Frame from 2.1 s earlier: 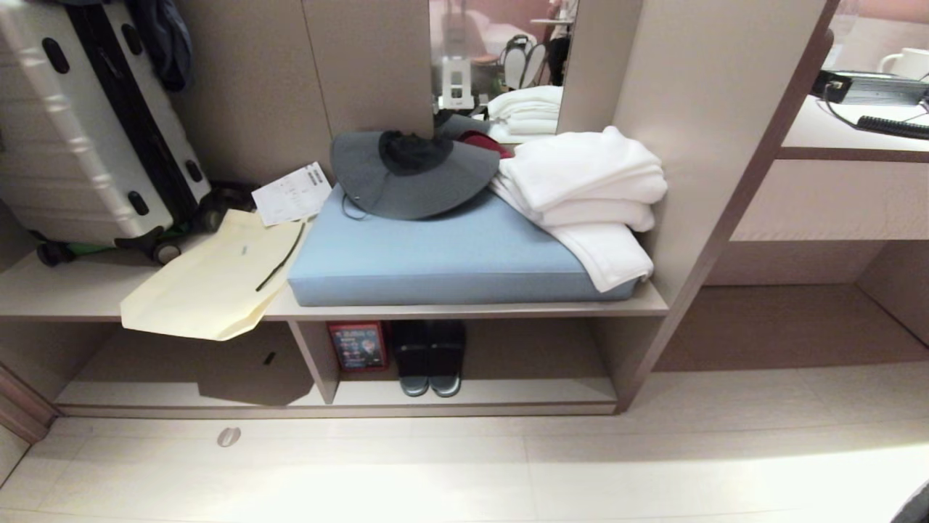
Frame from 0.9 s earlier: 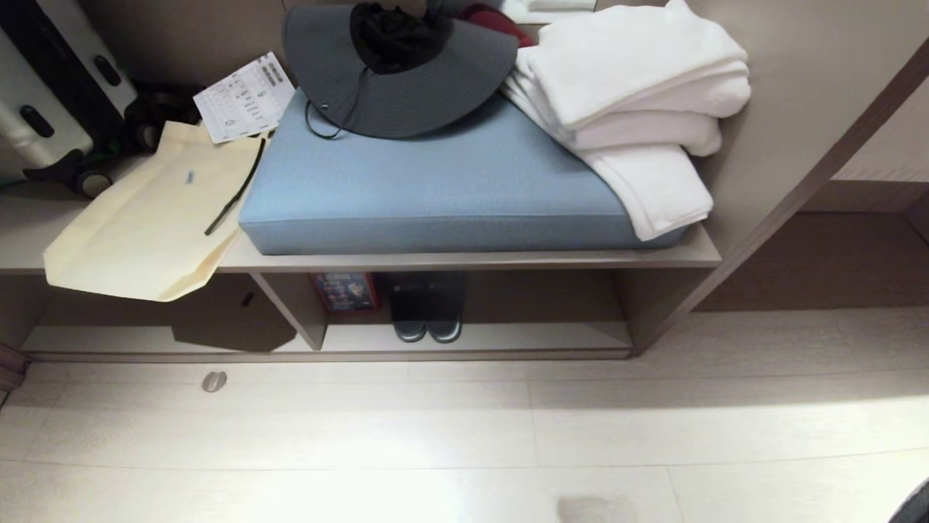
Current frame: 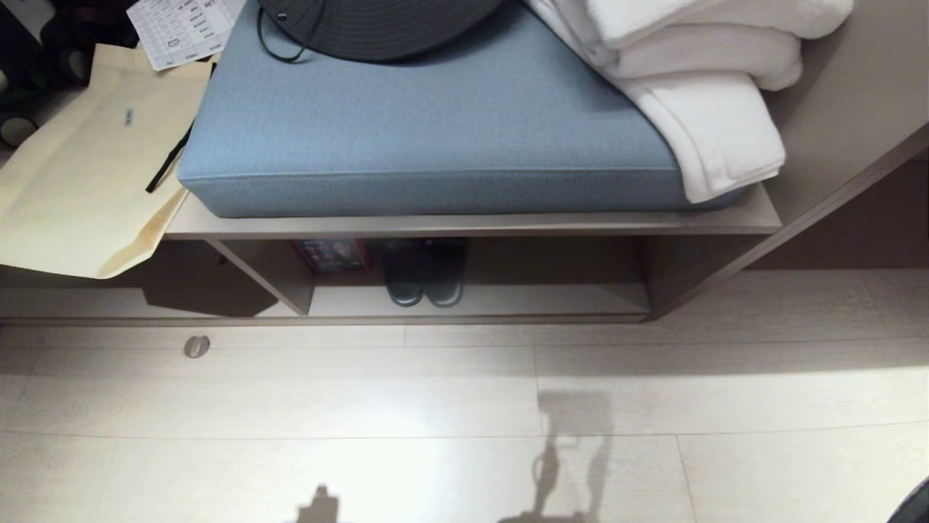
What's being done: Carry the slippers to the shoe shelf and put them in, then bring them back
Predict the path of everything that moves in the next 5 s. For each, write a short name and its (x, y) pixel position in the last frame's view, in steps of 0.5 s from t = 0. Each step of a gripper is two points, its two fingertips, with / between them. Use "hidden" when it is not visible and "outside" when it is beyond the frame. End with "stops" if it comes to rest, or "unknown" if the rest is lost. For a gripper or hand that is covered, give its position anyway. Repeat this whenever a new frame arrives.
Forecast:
black slipper: (917, 507) (916, 506) (916, 506) (916, 506) (916, 506) (917, 506) (880, 438) (801, 351) (742, 286) (720, 263) (703, 228)
black slipper: hidden hidden hidden hidden hidden hidden hidden (868, 325) (817, 270) (793, 250) (771, 214)
robot's right gripper: outside outside outside outside outside outside (910, 444)/(914, 442) (806, 306)/(810, 305) (762, 250)/(765, 250) (740, 234)/(743, 234) (721, 198)/(724, 198)

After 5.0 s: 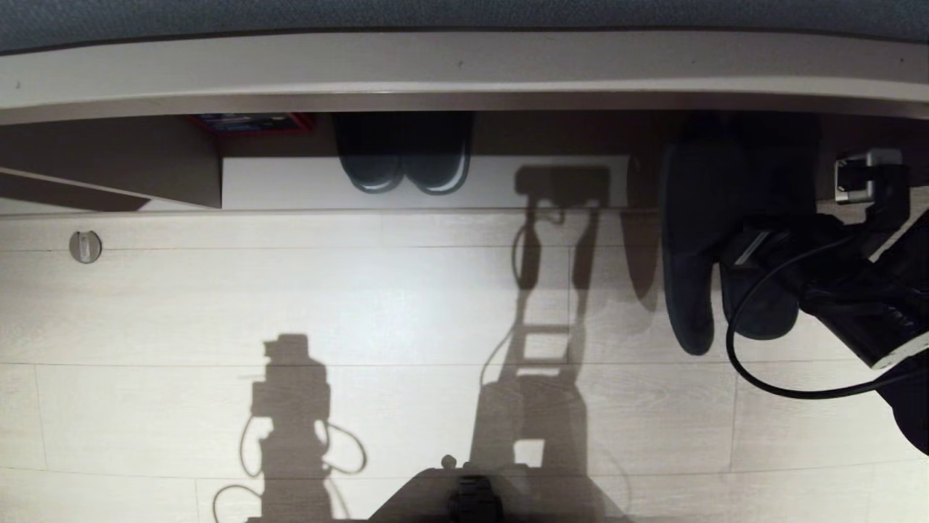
black slipper: (703, 228) (674, 180) (653, 154) (644, 138) (632, 142) (624, 145) (616, 150) (610, 162) (605, 170) (602, 174) (597, 177)
black slipper: (771, 214) (738, 171) (711, 147) (698, 130) (697, 129) (697, 129) (697, 130) (696, 136) (693, 142) (689, 147) (685, 151)
robot's right gripper: (721, 198)/(724, 198) (700, 145)/(703, 145) (680, 124)/(683, 124) (674, 99)/(677, 99) (657, 102)/(670, 102) (639, 107)/(681, 107) (630, 111)/(684, 110) (628, 129)/(689, 126) (625, 147)/(687, 140) (615, 165)/(674, 154) (612, 186)/(666, 171)

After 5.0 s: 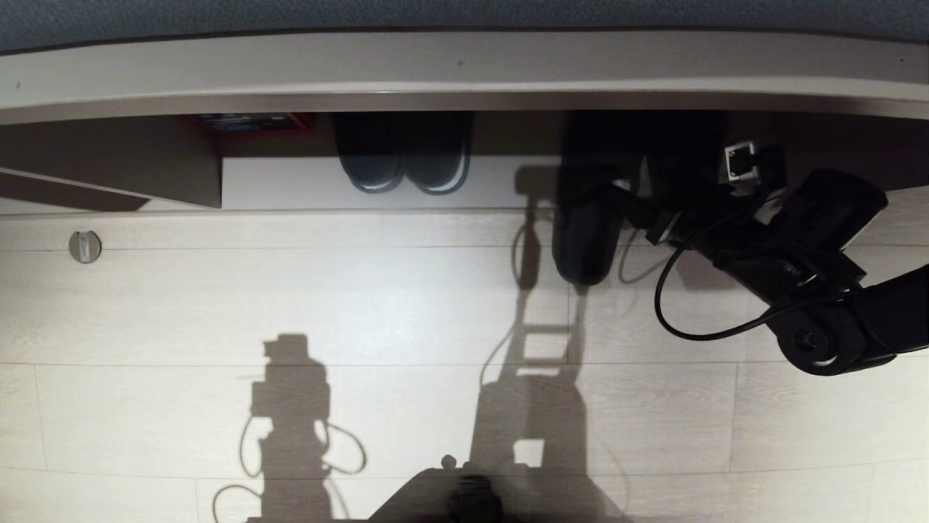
black slipper: (597, 177) (597, 177) (597, 177) (597, 177) (597, 177) (597, 177) (597, 177) (595, 175) (599, 165) (606, 156) (610, 151)
robot's right gripper: (612, 186)/(666, 171) (615, 193)/(670, 175) (628, 242)/(684, 209) (604, 236)/(664, 204) (603, 235)/(643, 215) (613, 226)/(615, 225) (604, 184)/(605, 183) (601, 173)/(603, 172) (611, 155)/(613, 154) (620, 141)/(622, 140) (632, 131)/(634, 130)

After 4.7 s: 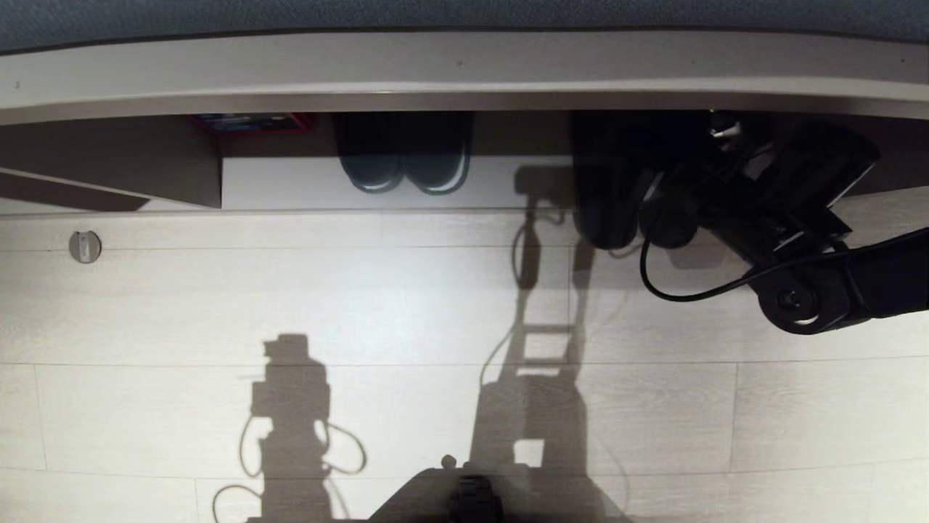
robot's right gripper: (629, 132)/(631, 132) (634, 130)/(636, 129) (633, 154)/(635, 153) (648, 200)/(650, 199) (737, 238)/(738, 237) outside outside outside outside outside outside

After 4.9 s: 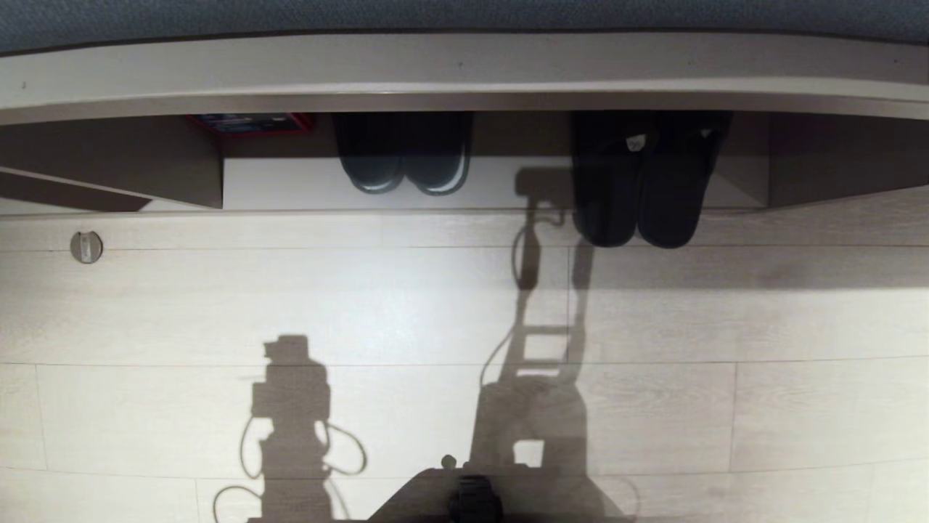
black slipper: (610, 151) (610, 151) (610, 151) (610, 151) (610, 151) (610, 151) (610, 151) (610, 151) (610, 151) (613, 151) (628, 181)
black slipper: (682, 151) (682, 151) (682, 151) (682, 151) (682, 151) (682, 151) (682, 151) (682, 151) (682, 151) (681, 148) (700, 169)
robot's right gripper: outside (860, 275)/(862, 274) (750, 264)/(788, 246) (693, 246)/(751, 222) (653, 197)/(723, 181) (643, 176)/(722, 168) (630, 163)/(708, 159) (622, 153)/(698, 149) (629, 129)/(692, 129) (654, 125)/(656, 125) (670, 135)/(673, 135)

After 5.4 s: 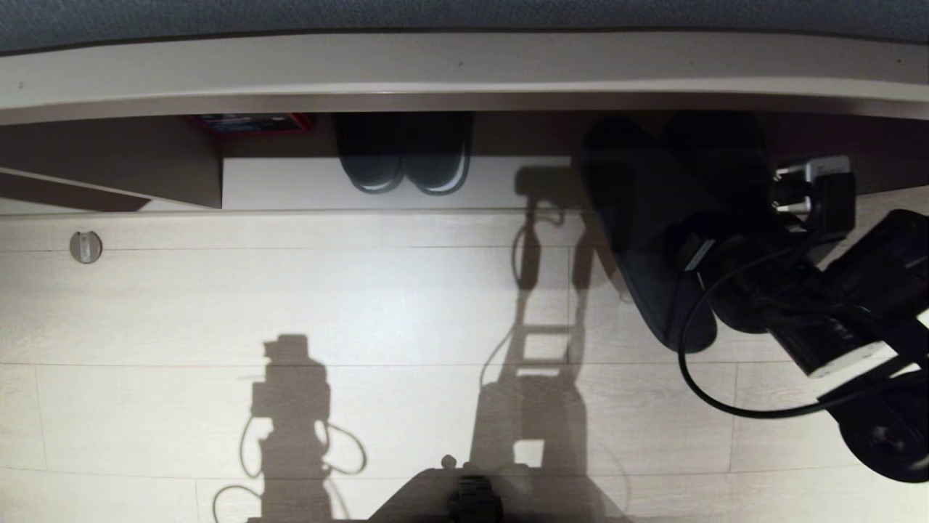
black slipper: (649, 231) (751, 278) (874, 348) (911, 386) (865, 488) (856, 497) stops
black slipper: (732, 209) (840, 235) (909, 218) hidden (916, 440) (914, 462) stops
robot's right gripper: (684, 194)/(687, 193) (782, 221)/(785, 220) outside outside outside outside stops

